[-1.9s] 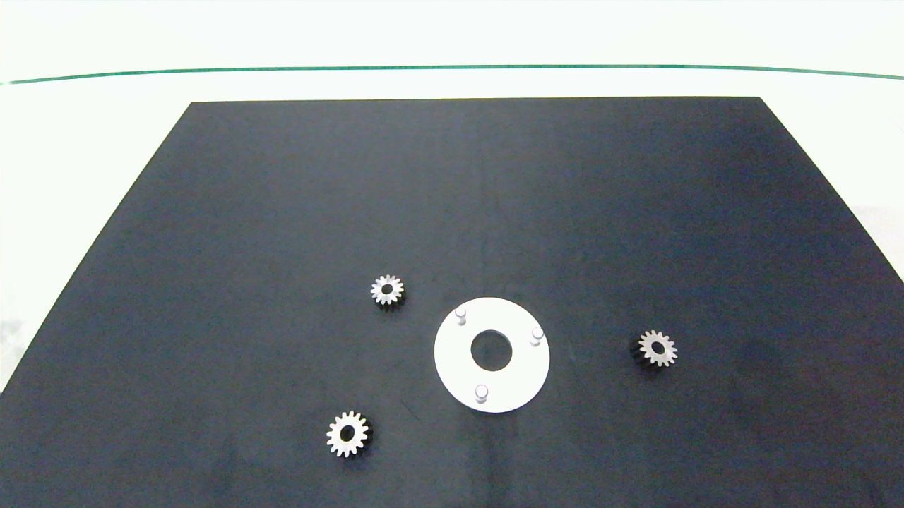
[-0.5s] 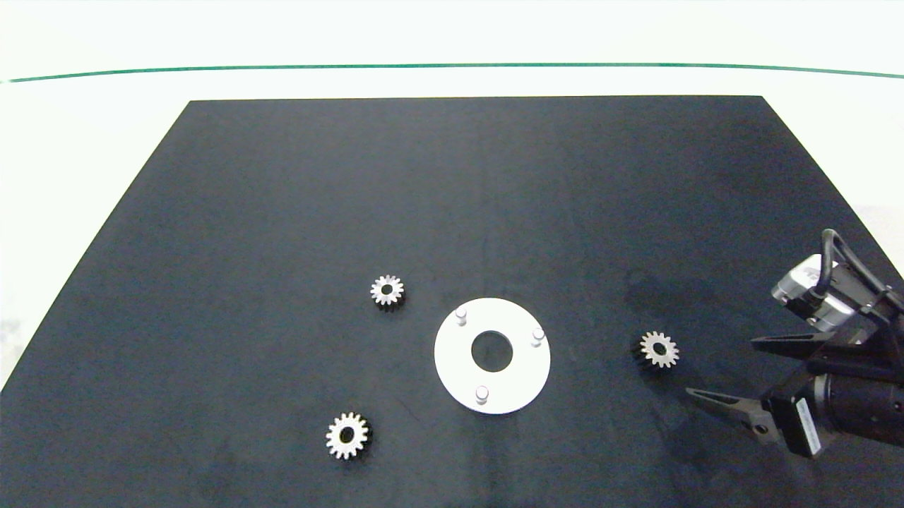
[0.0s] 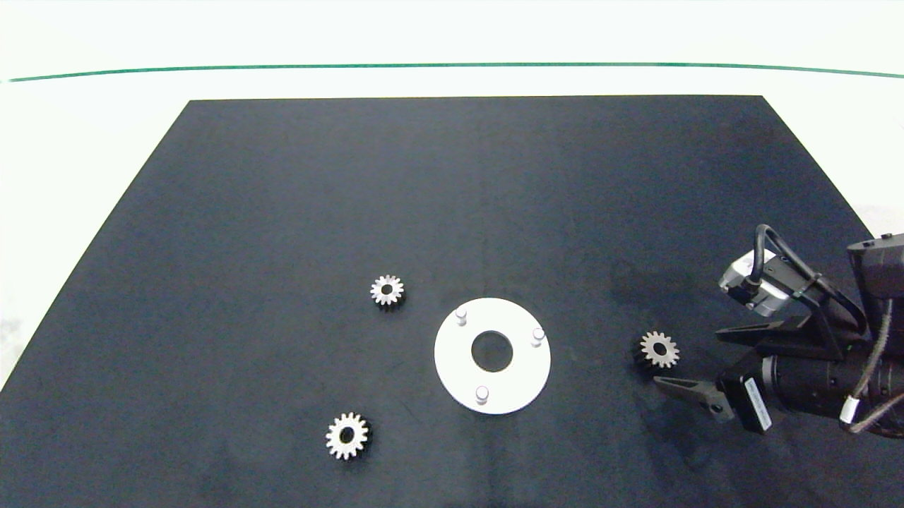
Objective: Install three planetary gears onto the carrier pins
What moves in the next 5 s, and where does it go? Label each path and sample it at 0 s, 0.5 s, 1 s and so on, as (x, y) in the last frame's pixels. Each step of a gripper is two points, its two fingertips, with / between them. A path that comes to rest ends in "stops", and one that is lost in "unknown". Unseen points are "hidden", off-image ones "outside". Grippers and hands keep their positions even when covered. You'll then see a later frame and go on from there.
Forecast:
small silver gear: (658, 350) (658, 350) (658, 350) (658, 350) (658, 349) (658, 347) (662, 348) (666, 348) (659, 334) (635, 299) (603, 303)
robot's right gripper: (662, 376)/(722, 332) (640, 366)/(697, 324) (632, 368)/(684, 329) (631, 365)/(675, 332) (635, 362)/(670, 336) (634, 355)/(661, 335) (637, 353)/(655, 340) (642, 350)/(654, 340) (657, 339)/(669, 328) (631, 302)/(644, 289) (560, 309)/(573, 296)

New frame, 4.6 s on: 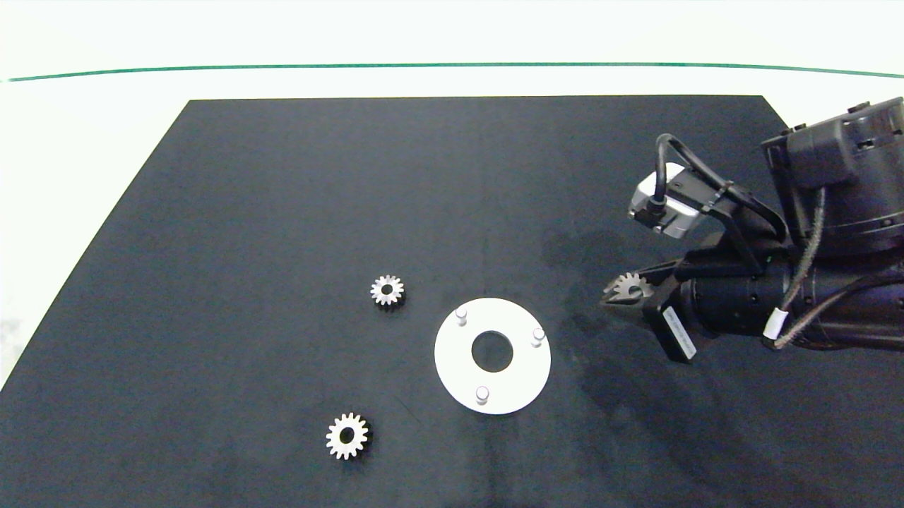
small silver gear: (630, 292) (596, 306) (563, 320) (545, 327) (540, 328) (538, 330) stops
robot's right gripper: (615, 295)/(629, 282) (554, 315)/(566, 301) (545, 326)/(556, 313) (535, 326)/(547, 313) (531, 328)/(543, 315) (529, 331)/(541, 317) (508, 354)/(557, 296) (519, 346)/(572, 289) (727, 323)/(815, 262) outside outside

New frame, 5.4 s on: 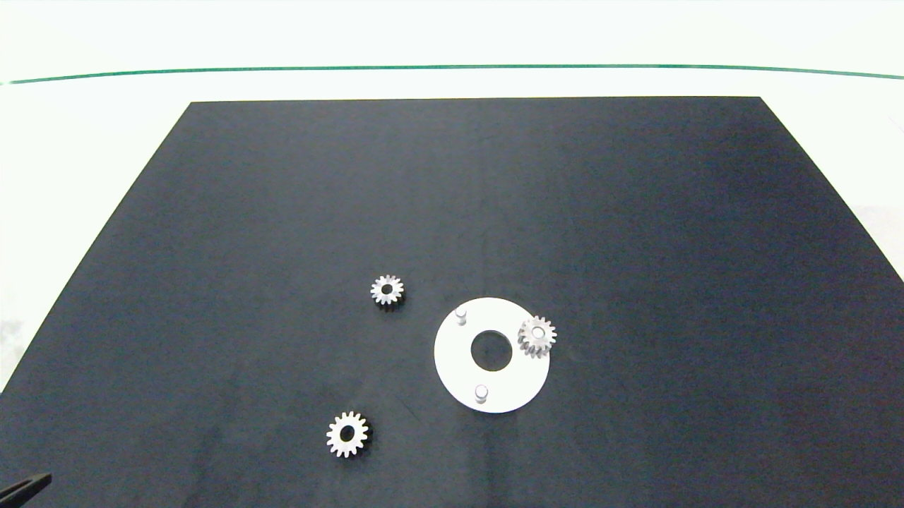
robot's left gripper: (46, 490)/outside (94, 474)/outside (173, 446)/outside (254, 419)/outside (290, 413)/(340, 507) (298, 408)/(349, 494) (308, 399)/(358, 483) (318, 401)/(367, 487) (330, 402)/(377, 485) (332, 415)/(371, 485) (338, 418)/(370, 474)

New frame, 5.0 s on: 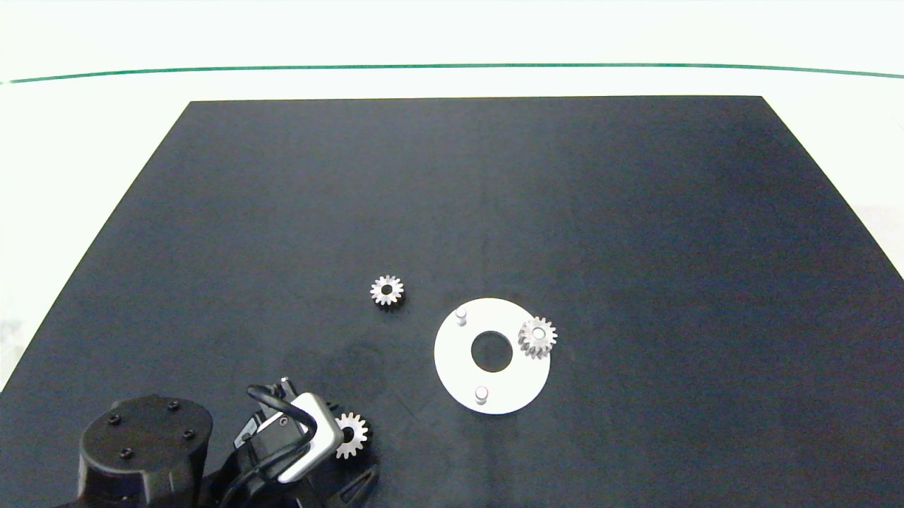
small silver gear: (347, 435) (350, 437) (352, 439) (354, 443) (360, 440) (390, 435) hidden hidden hidden hidden hidden
robot's left gripper: (338, 418)/(370, 474) (347, 425)/(370, 469) (354, 428)/(371, 458) (358, 435)/(367, 452) (369, 436)/(377, 450) (400, 428)/(409, 444) (434, 414)/(443, 430) (473, 415)/(482, 432) (492, 409)/(501, 426) (500, 405)/(509, 421) (488, 396)/(496, 411)

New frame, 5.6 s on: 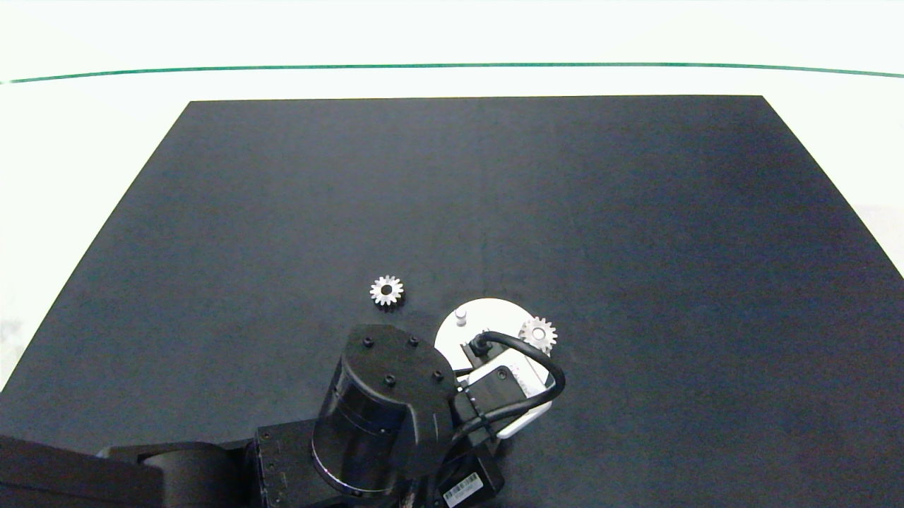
robot's left gripper: (489, 395)/(497, 410) (489, 393)/(498, 408) (486, 389)/(494, 404) (491, 388)/(499, 403) (491, 388)/(499, 402) (469, 352)/(519, 439) (466, 343)/(518, 431) (433, 300)/(488, 382) (390, 273)/(440, 342) (366, 256)/(412, 315) (362, 259)/(407, 316)

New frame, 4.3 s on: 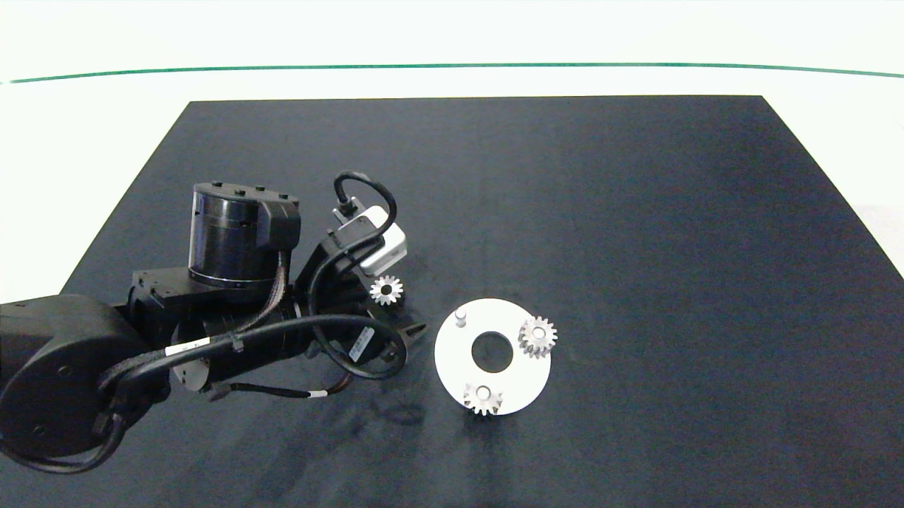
robot's left gripper: (377, 262)/(424, 326) (360, 256)/(406, 313) (364, 263)/(408, 320) (372, 261)/(415, 316) (378, 265)/(414, 312) (375, 273)/(404, 310) (378, 281)/(400, 310) (381, 283)/(397, 304) (383, 287)/(393, 299) (387, 291)/(392, 298) (395, 294)/(401, 303)

